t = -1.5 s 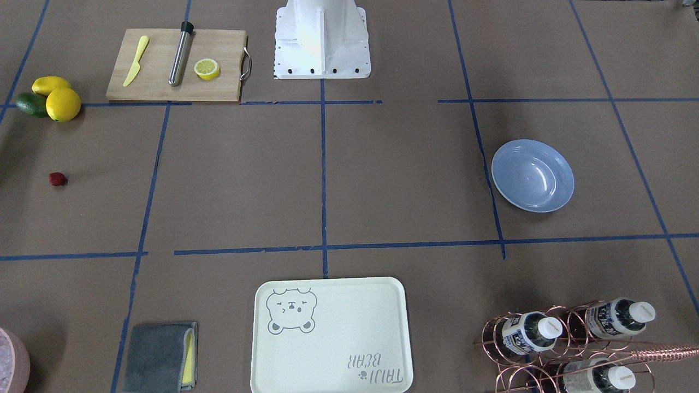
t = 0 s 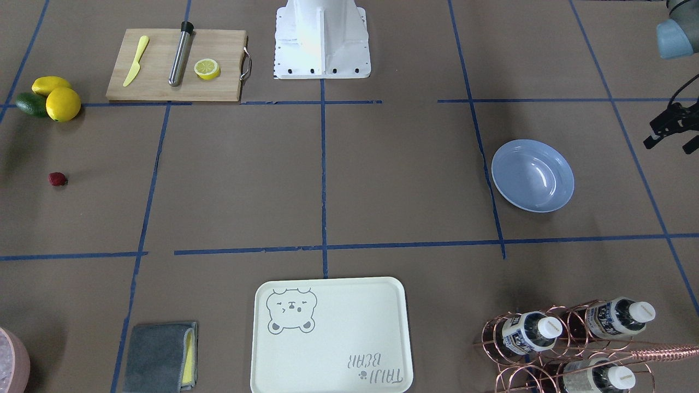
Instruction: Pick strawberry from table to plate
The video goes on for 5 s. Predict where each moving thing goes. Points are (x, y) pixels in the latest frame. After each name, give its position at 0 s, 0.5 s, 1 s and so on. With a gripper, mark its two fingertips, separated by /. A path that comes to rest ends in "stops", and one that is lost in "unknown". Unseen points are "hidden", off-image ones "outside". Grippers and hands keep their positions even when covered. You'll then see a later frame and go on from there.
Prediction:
blue plate: (533, 176) (533, 176) (533, 176) (533, 176) (528, 171) (521, 164) (477, 167) (387, 180) (346, 178) (325, 169) (327, 170)
robot's left gripper: (685, 152)/(648, 147) (613, 153)/(583, 150) (582, 168)/(556, 168) (573, 178)/(554, 178) (565, 180)/(561, 180) (557, 165)/(555, 165) (534, 166)/(532, 166) (426, 173)/(424, 174) (368, 160)/(366, 160) (360, 155)/(359, 155) (374, 149)/(357, 152)
robot's right gripper: outside outside outside outside outside outside outside outside outside outside (2, 161)/outside

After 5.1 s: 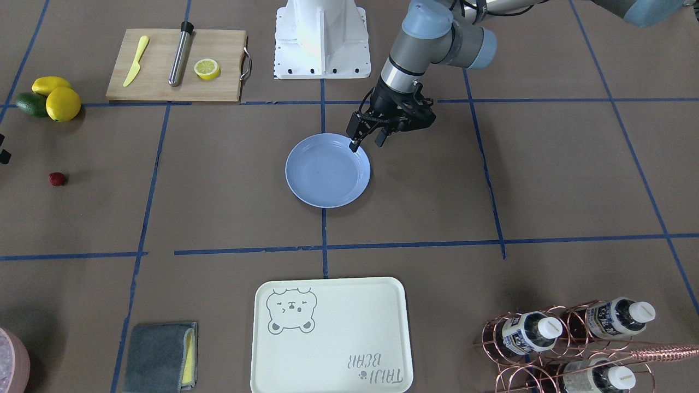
red strawberry: (58, 179) (58, 179) (58, 179) (58, 179) (58, 179) (58, 179) (58, 179) (83, 173) (131, 168) (209, 167) (288, 166)
robot's left gripper: (377, 145)/(354, 150) (396, 142)/(365, 147) (399, 144)/(368, 150) (400, 145)/(368, 150) (399, 143)/(367, 148) (398, 141)/(366, 146) (398, 141)/(366, 146) (404, 144)/(371, 149) (450, 161)/(414, 165) (494, 172)/(452, 174) (555, 179)/(509, 179)
robot's right gripper: (8, 161)/outside (44, 169)/outside (66, 177)/(26, 179) (72, 179)/(33, 181) (73, 184)/(39, 185) (70, 183)/(42, 184) (65, 184)/(51, 184) (79, 175)/(65, 177) (162, 169)/(148, 171) (276, 158)/(262, 159) (326, 162)/(313, 162)

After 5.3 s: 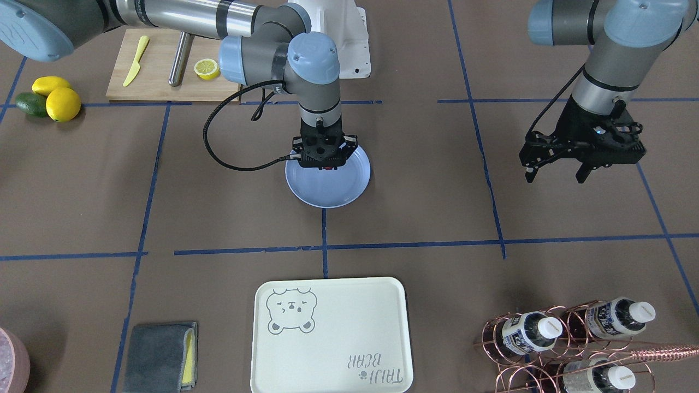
robot's left gripper: (576, 181)/(529, 179) (603, 185)/(553, 182) (637, 192)/(584, 189) (663, 197)/(609, 192) outside/(665, 189) outside outside outside outside outside outside
robot's right gripper: (335, 168)/(322, 168) (337, 173)/(324, 173) (334, 175)/(322, 176) (341, 174)/(317, 175) (339, 169)/(299, 171) (259, 183)/(214, 186) (126, 197)/(72, 202) (5, 177)/outside outside outside outside

